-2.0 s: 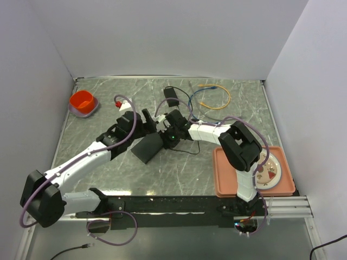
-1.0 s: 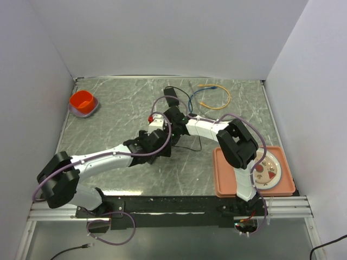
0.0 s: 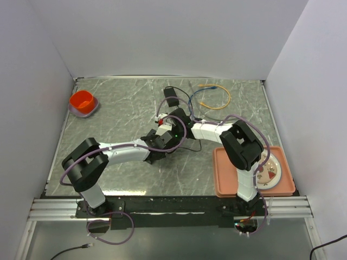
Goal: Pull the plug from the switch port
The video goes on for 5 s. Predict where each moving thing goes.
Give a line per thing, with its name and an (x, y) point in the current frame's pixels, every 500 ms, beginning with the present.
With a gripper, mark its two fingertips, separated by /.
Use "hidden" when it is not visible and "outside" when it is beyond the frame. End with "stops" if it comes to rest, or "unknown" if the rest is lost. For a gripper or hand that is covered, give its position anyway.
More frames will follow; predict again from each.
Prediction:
black power plug on thin cord: hidden hidden (167, 146) hidden hidden hidden hidden (173, 149) (188, 127) (185, 99) (177, 110)
robot's left gripper: (154, 149)/(158, 150) (151, 150)/(160, 150) (139, 154)/(157, 152) (144, 158)/(159, 158) (148, 157)/(158, 158) (148, 157)/(157, 157) (148, 152)/(156, 152) (146, 157)/(164, 155) (144, 155)/(161, 153) (144, 158)/(160, 157) (141, 156)/(158, 153)
robot's right gripper: (167, 145)/(167, 145) (167, 145)/(167, 145) (167, 146)/(168, 145) (169, 147)/(169, 147) (168, 147)/(168, 147) (167, 147)/(167, 147) (162, 150)/(162, 150) (172, 148)/(173, 147) (183, 122)/(183, 122) (177, 96)/(179, 96) (171, 92)/(185, 92)

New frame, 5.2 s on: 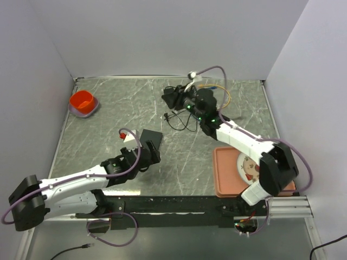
black network switch: (149, 145) (149, 145) (149, 145) (150, 146) (151, 146) (152, 145) (148, 150) (145, 155) (145, 154) (149, 152) (159, 149)
robot's left gripper: (142, 157)/(159, 152) (143, 159)/(143, 159) (143, 165)/(143, 165) (140, 161)/(140, 161) (135, 151)/(135, 151) (134, 140)/(134, 140) (144, 132)/(145, 131) (143, 146)/(144, 145) (128, 148)/(130, 146) (128, 162)/(129, 161) (154, 157)/(154, 157)
robot's right gripper: (163, 96)/(168, 94) (154, 124)/(154, 124) (152, 126)/(152, 126) (156, 132)/(156, 132) (165, 139)/(165, 139) (167, 142)/(167, 142) (154, 165)/(154, 165) (151, 175)/(151, 175) (159, 169)/(159, 169) (162, 150)/(162, 150) (168, 141)/(168, 141)

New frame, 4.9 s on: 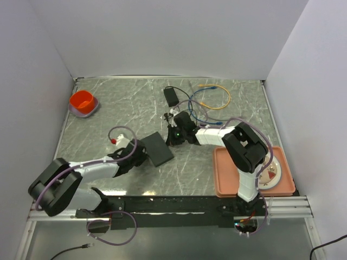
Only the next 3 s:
black network switch: (157, 149) (165, 147) (165, 147) (165, 147) (164, 146) stops
robot's left gripper: (147, 155)/(147, 155) (160, 160)/(160, 160) (138, 145)/(139, 145) (138, 145)/(139, 145) (146, 144)/(146, 144) (146, 148)/(146, 148) (129, 150)/(140, 141)
robot's right gripper: (166, 144)/(166, 144) (171, 133)/(171, 133) (177, 147)/(177, 147) (177, 161)/(177, 161) (180, 153)/(180, 153) (181, 147)/(181, 147) (190, 147)/(193, 147)

